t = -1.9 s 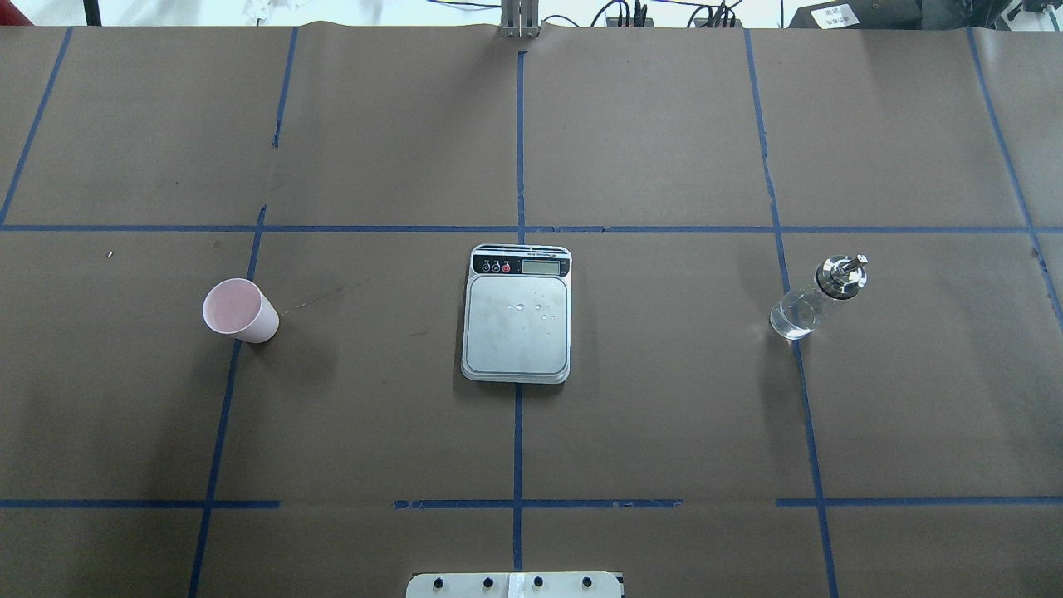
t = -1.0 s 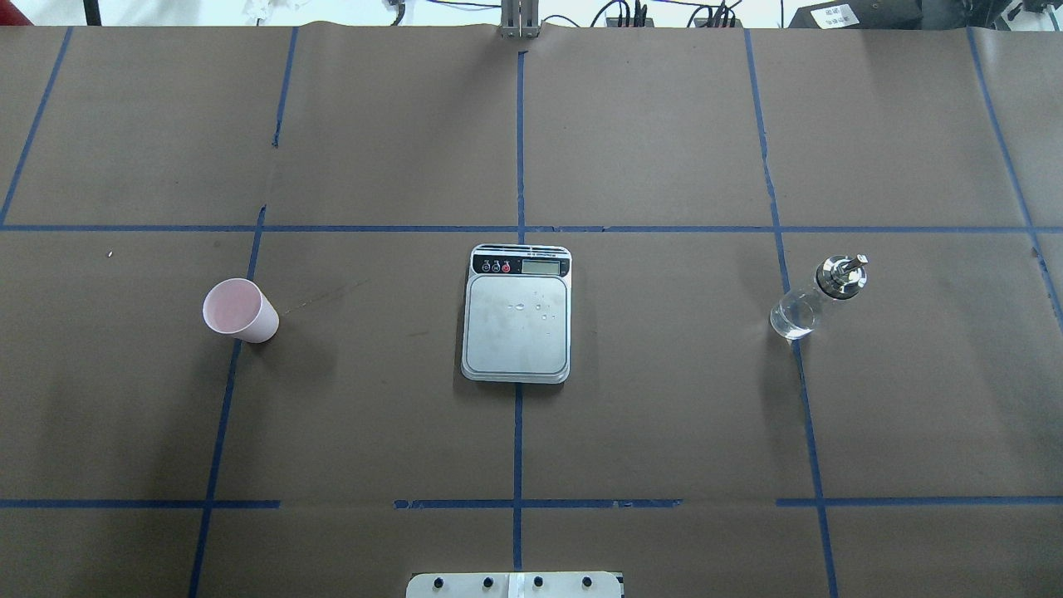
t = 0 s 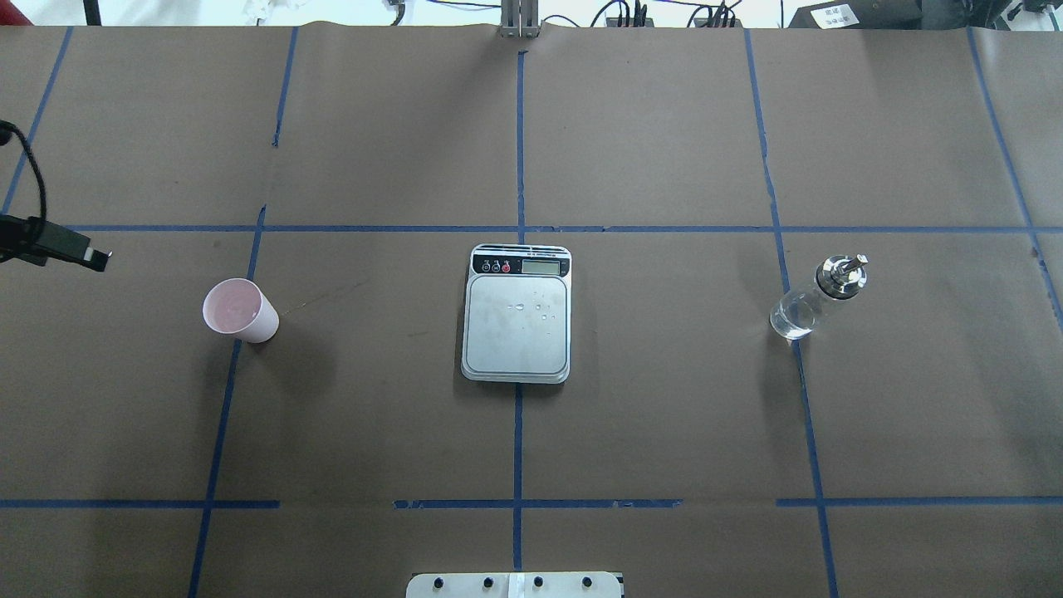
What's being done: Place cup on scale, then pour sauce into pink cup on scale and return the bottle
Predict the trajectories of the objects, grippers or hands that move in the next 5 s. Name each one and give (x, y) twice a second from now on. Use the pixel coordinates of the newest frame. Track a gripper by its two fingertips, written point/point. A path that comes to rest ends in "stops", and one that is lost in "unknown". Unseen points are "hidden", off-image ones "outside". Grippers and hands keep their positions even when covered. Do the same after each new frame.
pink cup: (241, 311) (241, 311) (241, 311) (242, 311) (257, 303) (286, 294) (398, 290) (493, 289) (512, 295) stops
robot's left gripper: (47, 257)/(101, 263) (157, 295)/(214, 298) (182, 312)/(236, 314) (195, 316)/(232, 318) (217, 317)/(219, 317) (257, 291)/(259, 291) (354, 274)/(356, 274) (471, 288)/(473, 288) (492, 295)/(494, 295) (487, 298)/(489, 298) (474, 300)/(494, 299)

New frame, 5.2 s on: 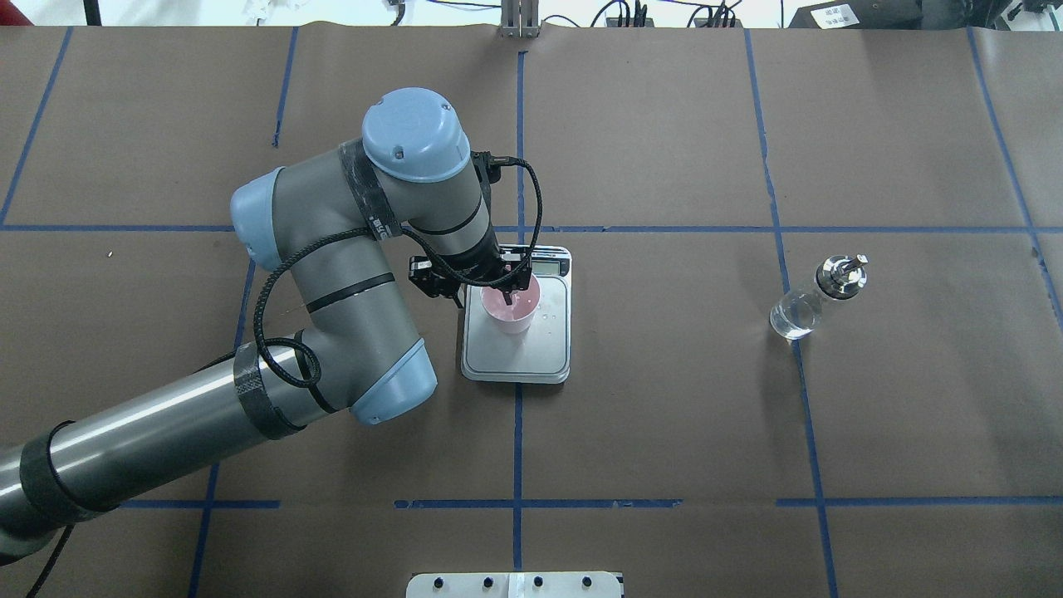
robot's left gripper: (466, 298)/(505, 296) (435, 274)/(482, 270) (335, 230)/(382, 228) (308, 217)/(355, 217) (251, 180)/(298, 185) (159, 147)/(208, 159) (98, 125)/(150, 142) stops
robot's right gripper: outside (1057, 265)/outside (987, 272)/(1033, 273) (918, 303)/(973, 304) (823, 357)/(886, 353) (779, 362)/(845, 359) (785, 342)/(851, 340) (794, 339)/(861, 337) (788, 340)/(853, 337) (797, 330)/(863, 327) (780, 311)/(845, 310)

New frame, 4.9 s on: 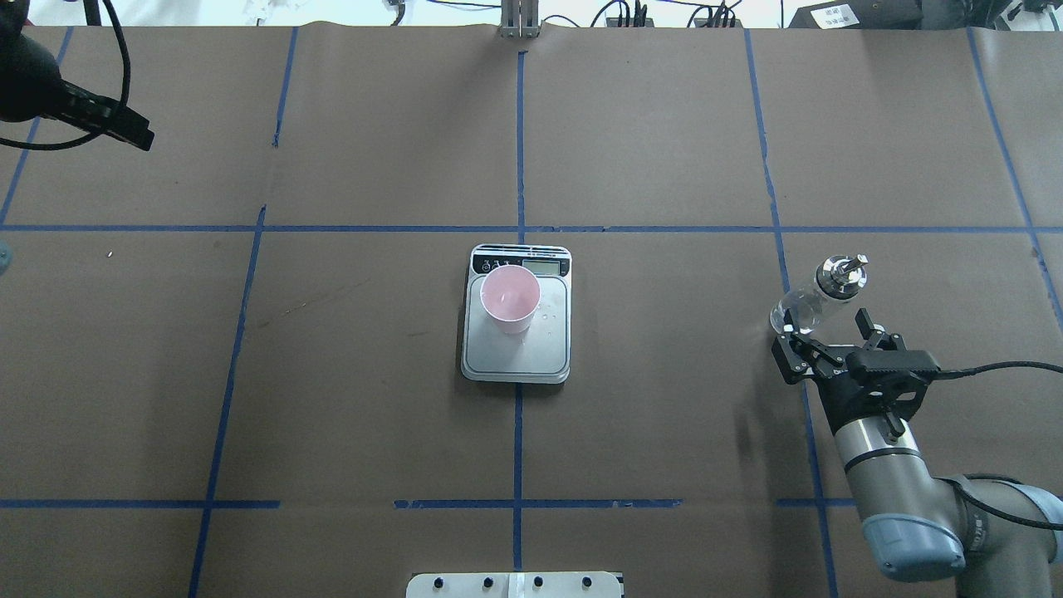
clear glass bottle with metal spout: (817, 297) (811, 297) (814, 296) (821, 294) (796, 277) (721, 256) (673, 252) (653, 247) (640, 247) (638, 259) (636, 262)
robot's left gripper: (92, 122)/(147, 140) (91, 121)/(146, 139) (90, 120)/(145, 138) (88, 119)/(144, 137) (85, 118)/(142, 137) (80, 123)/(137, 141) (62, 128)/(118, 151) (51, 135)/(107, 159) stops
robot's right gripper: (790, 314)/(856, 314) (763, 308)/(825, 305) (768, 307)/(829, 303) (781, 288)/(830, 286) (747, 262)/(793, 258) (690, 249)/(737, 240) (649, 253)/(694, 239) (634, 252)/(675, 233) (635, 252)/(670, 229) (633, 263)/(660, 238) (637, 265)/(657, 238)

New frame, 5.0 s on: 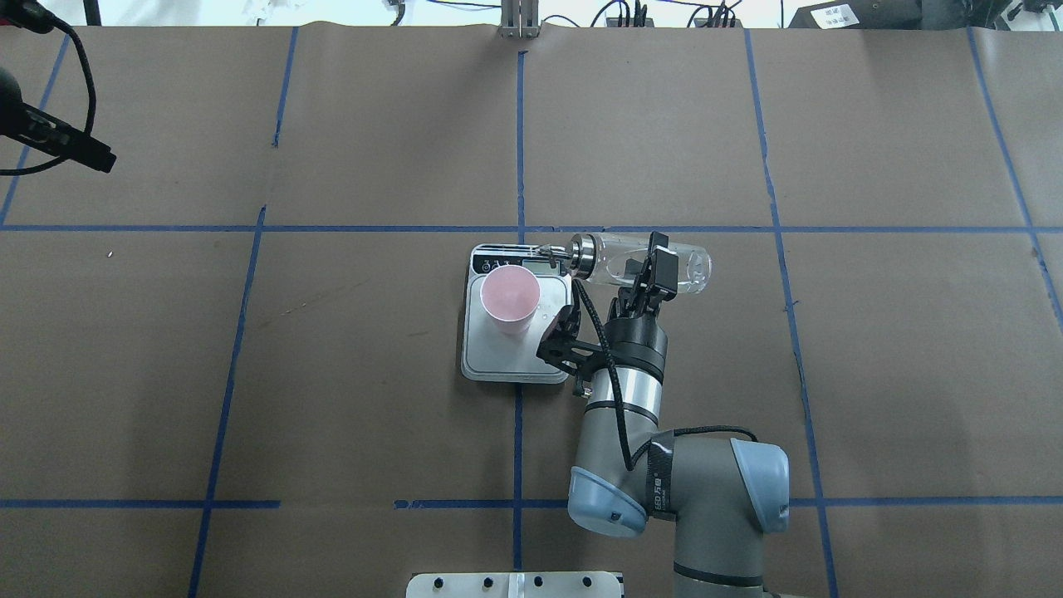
clear glass bottle with metal spout: (636, 262) (635, 259) (635, 255) (635, 250) (635, 245) (637, 243) (638, 243) (643, 245) (645, 261) (664, 280) (723, 294)
robot's right gripper: (637, 265)/(657, 238) (639, 262)/(655, 236) (643, 252)/(653, 225) (646, 247)/(650, 220) (646, 244)/(645, 216) (648, 241)/(643, 213) (650, 241)/(643, 212) (657, 242)/(654, 214) (643, 261)/(662, 234) (641, 278)/(681, 256) (704, 284)/(753, 272)

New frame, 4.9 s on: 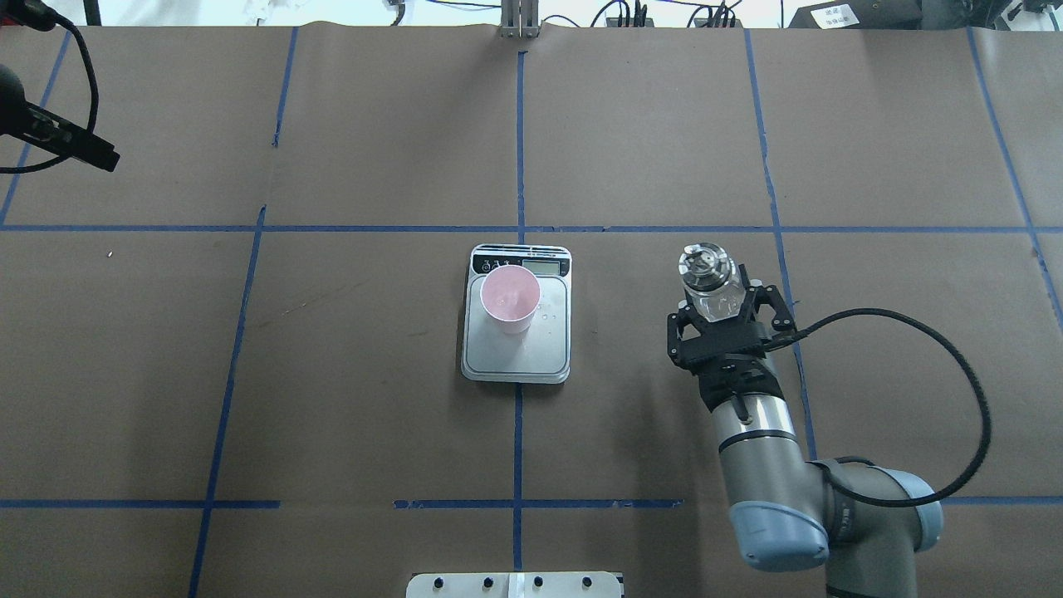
clear glass bottle with metal spout: (714, 294) (765, 292) (793, 290) stops
robot's right gripper: (691, 285)/(738, 270) (736, 280)/(784, 277) (765, 279)/(811, 281) (763, 281)/(809, 283) (762, 277)/(807, 280) (759, 277)/(804, 280) (754, 280)/(811, 283) (749, 293)/(812, 296) (768, 331)/(832, 329) (803, 363)/(866, 358) (858, 369)/(919, 364)

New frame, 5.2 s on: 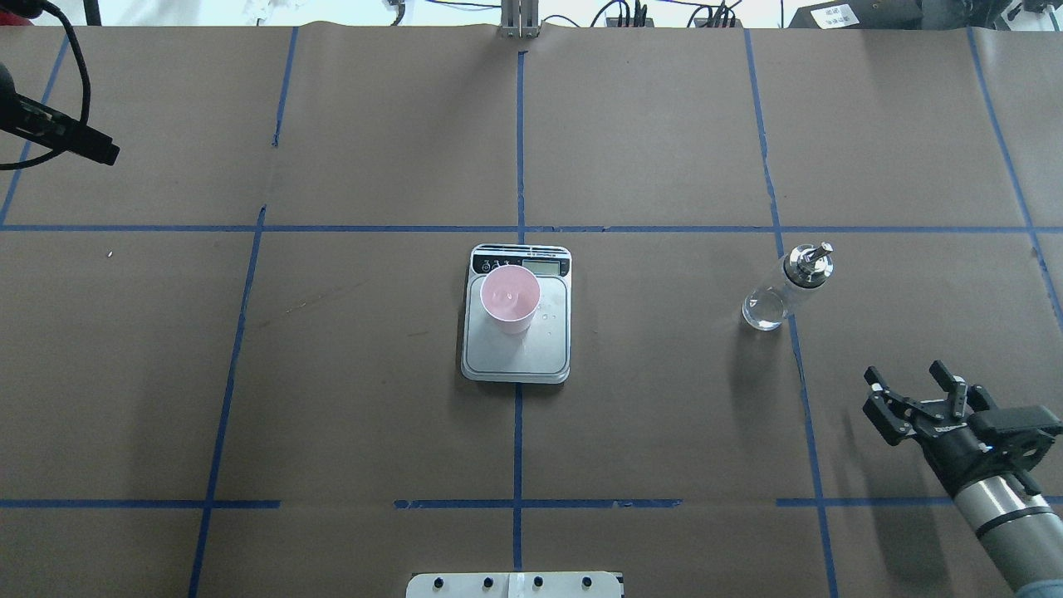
robot's left gripper: (50, 131)/(111, 155) (51, 137)/(111, 160) (53, 140)/(112, 164) (32, 131)/(86, 155) outside/(41, 148) outside outside outside outside outside outside
robot's right gripper: (885, 371)/(945, 366) (962, 369)/(1021, 364) (1026, 328)/outside outside outside outside outside outside outside outside outside

